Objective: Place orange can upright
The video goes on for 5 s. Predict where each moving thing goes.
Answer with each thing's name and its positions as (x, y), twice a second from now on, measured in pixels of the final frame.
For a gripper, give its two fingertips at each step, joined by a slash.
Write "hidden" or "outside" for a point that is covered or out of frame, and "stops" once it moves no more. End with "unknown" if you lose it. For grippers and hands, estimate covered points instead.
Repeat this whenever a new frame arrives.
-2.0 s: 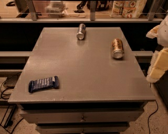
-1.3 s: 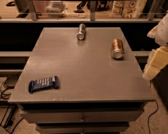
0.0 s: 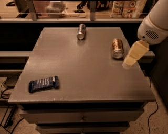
robot gripper: (125, 66)/(145, 33) (122, 60)/(145, 31) (122, 53)/(146, 28) (122, 50)/(147, 27) (119, 50)/(145, 27) (112, 46)/(139, 28) (104, 43)/(134, 28) (100, 44)/(129, 33) (99, 47)/(127, 39) (104, 48)/(125, 42) (106, 45)/(123, 40)

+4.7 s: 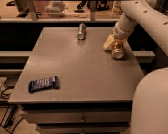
orange can: (118, 48) (118, 45) (118, 42) (114, 35) (108, 32) (106, 34) (104, 35) (103, 36) (102, 39) (101, 42) (100, 45)
robot gripper: (105, 48)/(124, 43) (107, 43)/(123, 38) (108, 38)/(121, 34) (103, 29)/(114, 25) (98, 25)/(106, 20) (95, 29)/(99, 21) (93, 31)/(96, 21) (93, 34)/(94, 22) (93, 38)/(95, 25) (93, 40)/(95, 28) (93, 43)/(95, 31)

